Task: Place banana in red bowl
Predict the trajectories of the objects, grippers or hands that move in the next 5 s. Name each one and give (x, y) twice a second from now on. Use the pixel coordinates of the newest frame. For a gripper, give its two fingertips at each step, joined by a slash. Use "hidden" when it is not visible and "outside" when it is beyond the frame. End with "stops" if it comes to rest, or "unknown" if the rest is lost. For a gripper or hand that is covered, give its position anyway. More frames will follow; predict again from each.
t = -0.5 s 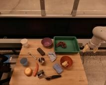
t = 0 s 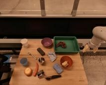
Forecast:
robot's right gripper: (85, 51)/(95, 52) (85, 51)/(95, 52) (85, 51)/(95, 52) (84, 52)/(95, 52) (75, 51)/(85, 50) (69, 53)/(79, 50) (69, 54)/(78, 51) (64, 59)/(73, 56) (62, 63)/(70, 59) (60, 65)/(68, 62) (58, 65)/(67, 62)

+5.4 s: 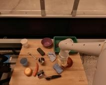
peeled banana piece: (65, 64) (64, 64) (67, 59) (70, 54) (72, 52) (71, 54) (68, 60) (65, 63) (66, 63) (65, 63) (64, 63)
robot's right gripper: (60, 65)/(65, 63) (63, 63)/(63, 63) (66, 58)/(66, 58) (70, 53)/(71, 52) (73, 49)/(73, 49) (71, 52)/(72, 52) (68, 58)/(69, 58) (63, 60)/(66, 59) (61, 60)/(70, 58) stops

